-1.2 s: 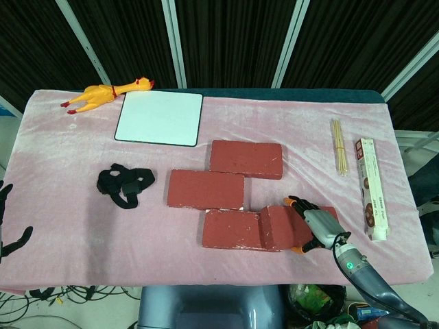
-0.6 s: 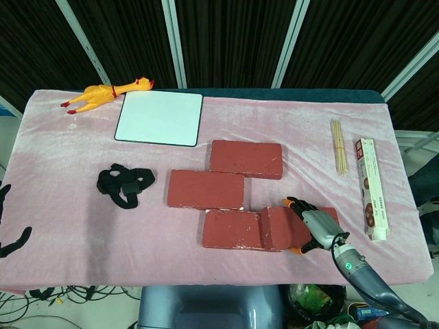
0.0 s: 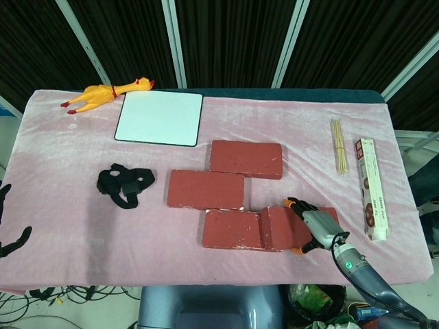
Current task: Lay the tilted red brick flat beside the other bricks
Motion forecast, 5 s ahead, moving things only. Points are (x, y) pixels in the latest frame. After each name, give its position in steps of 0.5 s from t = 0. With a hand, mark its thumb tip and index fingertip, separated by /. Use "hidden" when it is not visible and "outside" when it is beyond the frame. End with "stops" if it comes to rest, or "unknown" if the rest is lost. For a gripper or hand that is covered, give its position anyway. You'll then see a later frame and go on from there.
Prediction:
red brick: (300, 228) (301, 227) (302, 225) (312, 212) (326, 195) (309, 191) (298, 190) (291, 192) (287, 193) stops
right robot hand: (291, 249)/(284, 202) (290, 249)/(284, 202) (288, 245)/(283, 199) (295, 234)/(290, 191) (303, 215)/(299, 174) (285, 207)/(285, 167) (276, 205)/(277, 166) (269, 208)/(269, 169) (265, 210)/(265, 171) stops

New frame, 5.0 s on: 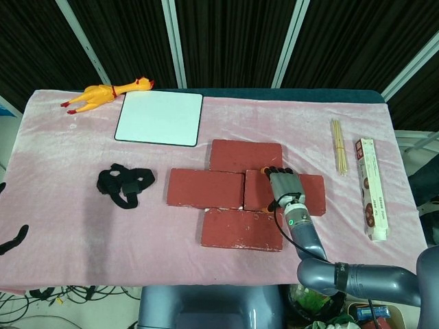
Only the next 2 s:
right robot hand: (262, 210)/(262, 171) (261, 211)/(261, 170) (262, 208)/(262, 164) (278, 199)/(278, 152) (323, 206)/(324, 158)

